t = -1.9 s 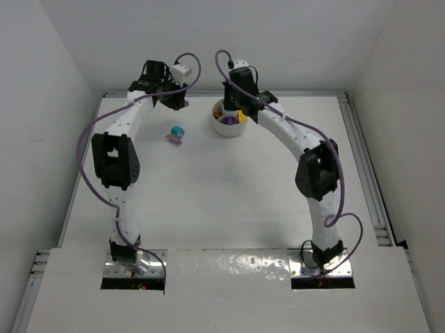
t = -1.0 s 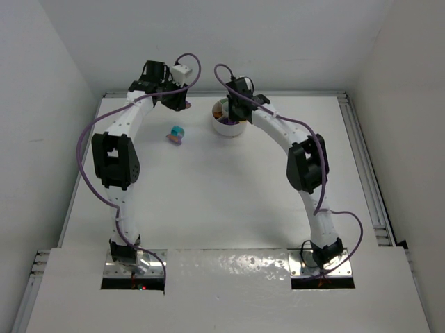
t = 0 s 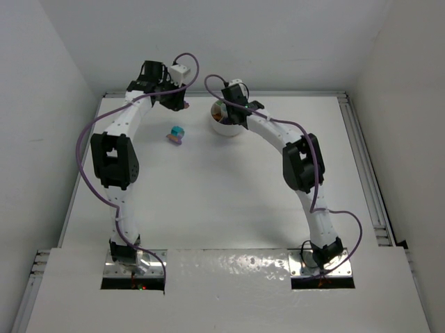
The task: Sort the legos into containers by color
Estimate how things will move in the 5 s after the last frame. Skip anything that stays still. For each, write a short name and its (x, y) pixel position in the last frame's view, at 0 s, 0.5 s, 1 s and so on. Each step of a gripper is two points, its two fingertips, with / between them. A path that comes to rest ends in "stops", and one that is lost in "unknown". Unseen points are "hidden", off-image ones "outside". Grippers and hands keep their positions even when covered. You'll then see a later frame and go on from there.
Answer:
purple lego brick: (186, 105) (186, 105) (186, 105) (185, 105) (185, 105) (187, 105) (203, 104) (211, 106) (216, 109) (220, 111) (223, 111)
robot's left gripper: (177, 103)/(182, 106) (177, 103)/(182, 106) (177, 103)/(182, 106) (177, 103)/(181, 106) (176, 103)/(181, 106) (177, 104)/(182, 107) (189, 100)/(192, 103) (228, 109)/(230, 115) (228, 111)/(230, 116) (216, 108)/(216, 115) (223, 109)/(222, 116)
robot's right gripper: (239, 117)/(239, 117) (239, 111)/(239, 111) (240, 107)/(240, 107) (239, 109)/(239, 109) (238, 113)/(239, 112) (235, 114)/(240, 109) (235, 98)/(244, 94) (264, 110)/(274, 108) (266, 122)/(280, 119) (249, 107)/(259, 103) (233, 111)/(237, 113)

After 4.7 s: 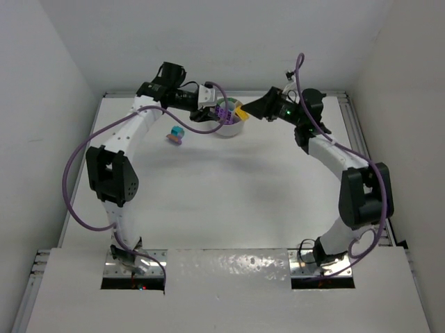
purple lego brick: (222, 112) (223, 110) (224, 109) (226, 105) (232, 100) (232, 110) (231, 119) (225, 120) (223, 120) hidden hidden
robot's left gripper: (219, 110)/(219, 117) (224, 109)/(223, 116) (223, 106)/(223, 113) (209, 94)/(214, 116) (156, 95)/(174, 109) (150, 95)/(169, 107) stops
robot's right gripper: (243, 106)/(249, 107) (230, 111)/(233, 114) (229, 111)/(230, 112) (241, 93)/(243, 94) (238, 103)/(241, 102) (240, 108)/(243, 107) (239, 111)/(241, 110) (238, 117)/(240, 116) (234, 117)/(239, 114) (229, 120)/(236, 116) (229, 118)/(239, 111)

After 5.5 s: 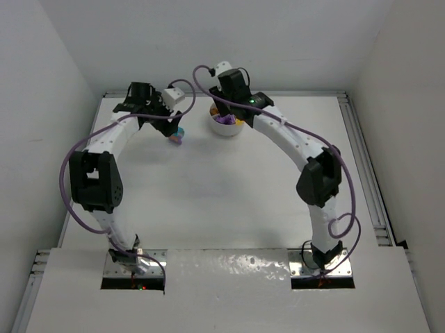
teal lego brick: (178, 131) hidden (181, 134) (184, 106) (188, 89) (192, 95) (193, 95) (195, 86) (197, 78) hidden (229, 106)
purple lego with orange pattern: (174, 139) (174, 139) (176, 140) (181, 115) (186, 99) (189, 104) (190, 105) (201, 120) (230, 143) (250, 147) (252, 143)
robot's left gripper: (165, 118)/(176, 129) (172, 125)/(186, 136) (178, 133)/(182, 136) (176, 110)/(182, 111) (184, 94)/(190, 94) (188, 97)/(194, 96) (189, 97)/(195, 96) (190, 97)/(195, 96) (201, 91)/(206, 92) (216, 96)/(220, 99) (221, 102)/(226, 105)
robot's right gripper: (225, 104)/(237, 98) (234, 111)/(248, 106) (234, 116)/(248, 111) (226, 114)/(239, 111) (193, 110)/(206, 108) (189, 109)/(201, 108) (190, 104)/(196, 104) (196, 113)/(202, 113) (229, 141)/(235, 139) (253, 141)/(260, 140) (255, 140)/(262, 138)

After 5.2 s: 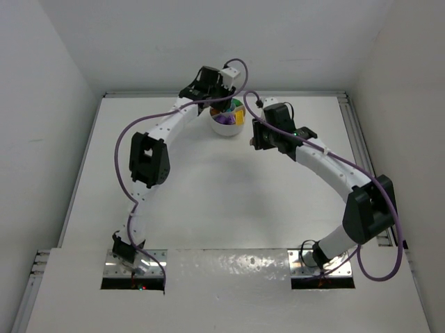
purple lego with orange pattern: (253, 142) (254, 143) (254, 144) (251, 132) (245, 119) hidden hidden (230, 119) stops
robot's left gripper: (224, 102)/(229, 105) (223, 103)/(229, 107) (220, 99)/(233, 107) (224, 81)/(239, 96) (223, 115)/(224, 134) (226, 113)/(229, 133) (230, 121)/(230, 127) (219, 119)/(221, 124) (213, 118)/(214, 122) (218, 110)/(219, 114) (222, 112)/(223, 116)
robot's right gripper: (256, 141)/(262, 140) (257, 142)/(263, 140) (257, 144)/(264, 142) (259, 129)/(265, 128) (246, 119)/(252, 119) (233, 122)/(239, 122) (228, 123)/(233, 124) (233, 119)/(245, 121) (244, 116)/(258, 118) (245, 119)/(259, 120) (246, 121)/(260, 122)

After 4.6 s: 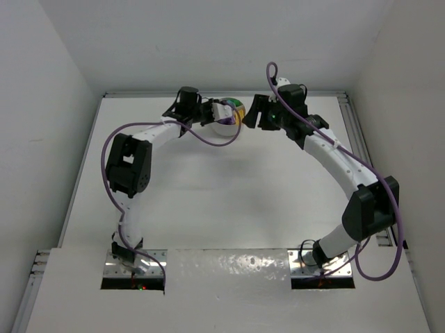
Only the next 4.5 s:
robot's left gripper: (218, 110)/(219, 114) (222, 113)/(223, 117) (222, 113)/(223, 117) (221, 114)/(222, 118) (222, 106)/(223, 109) (228, 113)/(230, 117) (226, 115)/(230, 121) (224, 109)/(232, 123) (221, 106)/(231, 125) (145, 70)/(169, 76)
robot's right gripper: (245, 119)/(259, 120) (246, 121)/(260, 122) (247, 122)/(262, 123) (248, 123)/(262, 123) (248, 123)/(262, 123) (249, 123)/(264, 123) (250, 123)/(265, 123) (250, 123)/(265, 123) (252, 122)/(272, 124) (318, 125)/(335, 142)

